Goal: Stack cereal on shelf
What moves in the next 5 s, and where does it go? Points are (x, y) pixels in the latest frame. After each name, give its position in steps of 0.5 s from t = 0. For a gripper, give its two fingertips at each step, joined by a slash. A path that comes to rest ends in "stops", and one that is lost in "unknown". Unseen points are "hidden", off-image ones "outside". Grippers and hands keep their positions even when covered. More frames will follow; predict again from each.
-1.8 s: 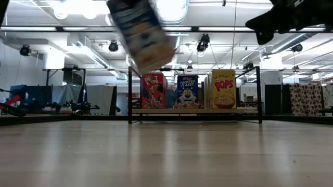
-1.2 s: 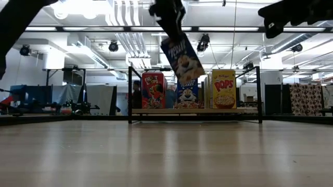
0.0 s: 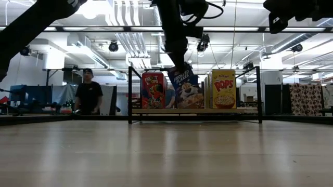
blue Frosted Flakes cereal box: (186, 86) (187, 86) (188, 87) (191, 88) (195, 89) (199, 89) stops
robot's left gripper: (182, 69)/(182, 71) (182, 70)/(182, 72) (182, 70)/(183, 72) (184, 69)/(185, 72) (177, 59)/(179, 61) (175, 45)/(176, 44) (167, 37)/(171, 36) (154, 22)/(157, 20) (140, 18)/(142, 16) stops
robot's right gripper: (257, 17)/(257, 17) (257, 17)/(257, 17) (257, 17)/(257, 17) (257, 18)/(257, 18) (257, 19)/(257, 19) (247, 29)/(247, 29) (231, 42)/(231, 42) (212, 44)/(212, 44) (198, 59)/(198, 59) (198, 63)/(197, 65) (200, 67)/(198, 70)

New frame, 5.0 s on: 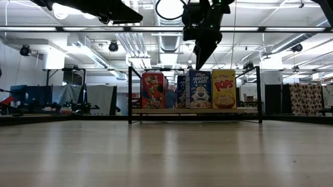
blue Frosted Flakes cereal box: (199, 89) (199, 89) (198, 89) (190, 88) (189, 88) stops
robot's right gripper: (200, 67)/(198, 70) (200, 73)/(197, 75) (196, 73)/(195, 75) (188, 71)/(188, 73) (188, 71)/(189, 73) (187, 75)/(188, 76) (188, 75)/(188, 76) (188, 75)/(187, 76) (186, 61)/(186, 63) (201, 64)/(201, 65) (201, 70)/(201, 70)

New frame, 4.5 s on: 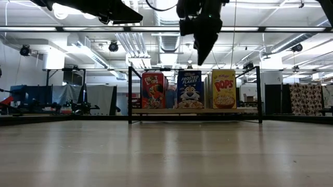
robot's left gripper: (140, 20)/(142, 18) (140, 21)/(142, 18) (140, 21)/(142, 18) (140, 21)/(142, 18) (140, 20)/(142, 18) (140, 21)/(142, 18) (140, 21)/(142, 18) (140, 20)/(143, 14) (125, 42)/(133, 36) (100, 42)/(115, 37) (26, 17)/(53, 15)
robot's right gripper: (200, 63)/(200, 64) (201, 70)/(201, 70) (199, 70)/(199, 70) (194, 63)/(194, 63) (196, 73)/(196, 73) (198, 73)/(198, 73) (197, 61)/(197, 61) (205, 48)/(205, 48) (221, 27)/(221, 27) (225, 29)/(225, 29) (225, 24)/(225, 24)

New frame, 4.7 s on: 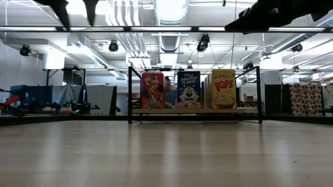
red Froot Loops cereal box: hidden hidden hidden hidden hidden hidden hidden hidden (122, 48) (143, 55) (153, 73)
robot's left gripper: (72, 32)/(92, 27) outside/(21, 6) outside outside outside outside outside (44, 31)/(59, 23) (122, 25)/(127, 20) (149, 31)/(153, 29) (160, 49)/(164, 50)
robot's right gripper: (226, 29)/(226, 29) (225, 23)/(225, 23) (225, 23)/(225, 23) (225, 23)/(225, 23) (225, 23)/(225, 23) (225, 23)/(225, 23) (225, 23)/(225, 23) (225, 24)/(225, 24) (227, 30)/(227, 30) (229, 35)/(229, 35) (229, 35)/(229, 35)

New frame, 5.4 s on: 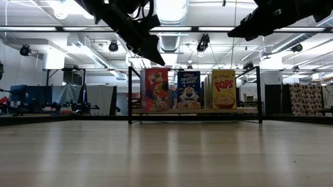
red Froot Loops cereal box: (155, 90) (158, 118) (158, 118) (158, 118) (158, 118) (159, 118) (157, 108) (160, 97) (162, 99) (163, 99) (167, 99)
robot's left gripper: (160, 62)/(164, 63) (161, 63)/(164, 64) (144, 84)/(141, 86) (130, 108)/(127, 110) (134, 115)/(133, 116) (140, 123)/(140, 124) (145, 117)/(145, 118) (151, 78)/(152, 74) (150, 84)/(152, 80) (151, 84)/(153, 80) (148, 87)/(151, 83)
robot's right gripper: (229, 35)/(229, 35) (229, 35)/(229, 35) (228, 36)/(228, 36) (215, 83)/(215, 83) (195, 105)/(195, 105) (182, 116)/(182, 116) (174, 102)/(174, 102) (180, 84)/(180, 84) (182, 82)/(182, 82) stops

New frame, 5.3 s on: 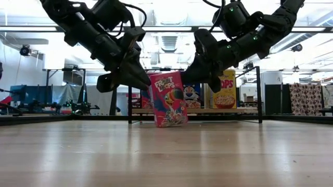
red Froot Loops cereal box: (168, 99) (165, 101) (165, 101) (165, 101) (165, 101) (165, 101) (165, 101) (165, 101) (162, 91) (155, 80) (155, 84)
robot's left gripper: (147, 88)/(150, 84) (143, 79)/(144, 76) (153, 63)/(154, 60) (159, 61)/(162, 53) (161, 65)/(165, 58) (163, 69)/(166, 64) (163, 76)/(165, 74) (163, 81)/(165, 80) (163, 74)/(164, 73) (151, 65)/(153, 66) (152, 67)/(154, 67)
robot's right gripper: (180, 80)/(180, 80) (182, 81)/(182, 81) (190, 68)/(190, 68) (201, 43)/(201, 43) (202, 46)/(202, 46) (202, 46)/(202, 46) (202, 46)/(202, 46) (203, 47)/(203, 47) stops

